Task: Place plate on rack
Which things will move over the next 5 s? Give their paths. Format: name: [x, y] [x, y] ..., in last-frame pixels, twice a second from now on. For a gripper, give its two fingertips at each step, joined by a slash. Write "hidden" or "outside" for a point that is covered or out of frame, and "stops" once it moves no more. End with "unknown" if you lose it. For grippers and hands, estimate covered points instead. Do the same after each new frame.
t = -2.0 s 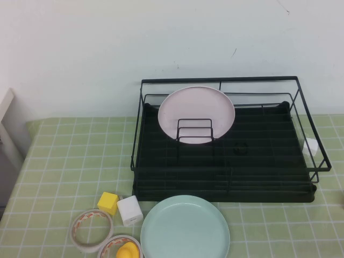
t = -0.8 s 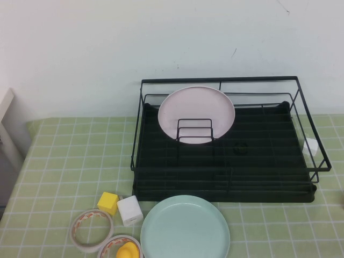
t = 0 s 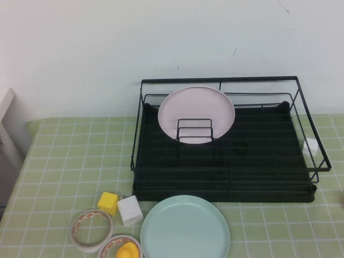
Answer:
mint green plate: [185, 234] [185, 234] [185, 234] [185, 234] [185, 234] [185, 234] [185, 234] [185, 234] [185, 234] [185, 236] [187, 241]
robot's left gripper: outside outside outside [89, 209]/[89, 209] [34, 151]/[34, 151] [11, 227]/[11, 227] [126, 204]/[135, 206] [139, 234]/[158, 237] [134, 226]/[152, 229] [134, 237]/[151, 238] [148, 246]/[148, 246]

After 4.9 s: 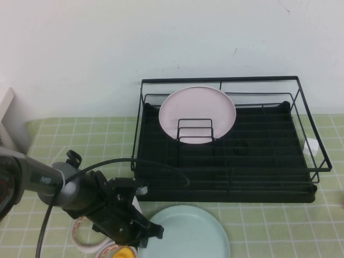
mint green plate: [184, 244] [200, 231] [211, 198] [222, 160] [228, 136] [232, 115] [230, 99] [216, 95] [202, 90] [193, 93] [198, 104]
pink plate: [198, 114] [198, 114] hidden hidden hidden hidden [198, 114] [198, 114] [198, 114] [198, 114] [190, 115]
robot's left gripper: [145, 243]/[146, 243] [157, 219]/[157, 220] [174, 156]/[174, 156] [171, 114]/[172, 114] [167, 101]/[168, 101] [165, 102]/[166, 103] [130, 89]/[163, 102] [49, 153]/[50, 154] [48, 220]/[48, 220] [48, 217]/[48, 217] [48, 215]/[48, 215]
robot's right gripper: outside outside outside outside [271, 130]/[277, 122] [244, 140]/[247, 136] [251, 84]/[255, 78] [222, 73]/[223, 67] [218, 87]/[219, 82] [209, 88]/[210, 83] [213, 99]/[213, 94]

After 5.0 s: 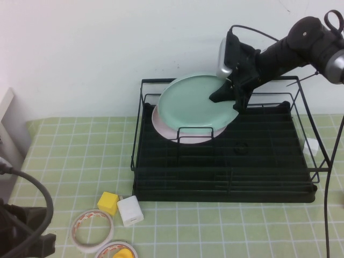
mint green plate: [198, 104] [200, 111] [200, 123] stops
robot's left gripper: [48, 215]/[48, 215] [48, 216]/[48, 216] [44, 219]/[44, 219] [2, 249]/[2, 249] [2, 246]/[2, 246] outside stops
robot's right gripper: [213, 99]/[213, 94] [210, 107]/[213, 94] [224, 69]/[229, 57] outside outside outside outside outside outside outside outside

